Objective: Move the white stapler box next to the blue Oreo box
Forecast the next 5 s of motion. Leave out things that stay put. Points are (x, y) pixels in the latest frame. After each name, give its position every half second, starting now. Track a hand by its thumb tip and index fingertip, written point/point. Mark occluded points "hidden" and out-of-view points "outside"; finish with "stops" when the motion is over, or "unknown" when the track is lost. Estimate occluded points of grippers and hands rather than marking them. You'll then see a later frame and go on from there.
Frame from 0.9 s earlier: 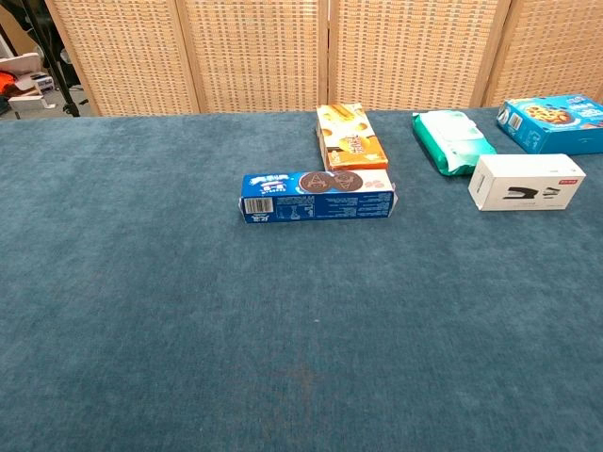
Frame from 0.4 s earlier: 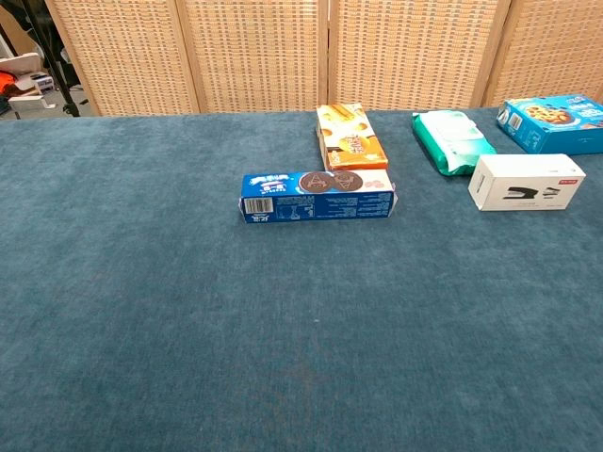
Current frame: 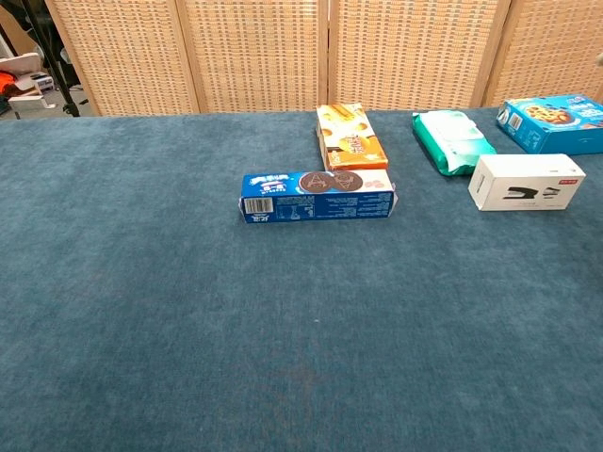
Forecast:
white stapler box: (526, 182) (526, 182) (532, 190) (532, 181) (554, 239) (547, 268) (537, 269) (533, 268) (535, 268) (514, 245) (482, 180)
five-fingered robot hand: outside (548, 191)/(512, 124) (538, 205)/(521, 165) (535, 200)/(519, 153) (574, 262)/(546, 209) (566, 291)/(527, 241) (548, 293)/(474, 217) (526, 298)/(451, 227) (516, 302)/(472, 257) (487, 270)/(457, 221) (473, 169)/(457, 120)

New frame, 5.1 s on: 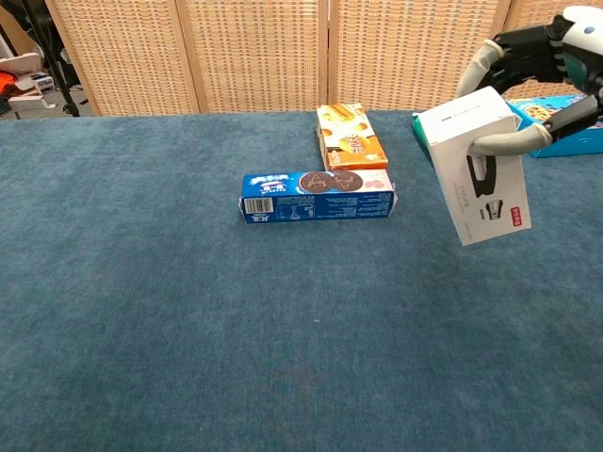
white stapler box: (476, 166) (452, 206) (459, 214) (474, 228) (474, 229) (474, 229) (470, 227) (443, 199) (420, 185) (419, 219) (420, 244)
five-fingered robot hand: (471, 146)/(459, 97) (449, 189)/(449, 144) (463, 199)/(457, 133) (489, 213)/(472, 94) (481, 233)/(433, 114) (479, 248)/(424, 162) (473, 244)/(437, 185) (446, 212)/(425, 159) (430, 197)/(419, 144) (432, 234)/(421, 182) (432, 262)/(415, 208)

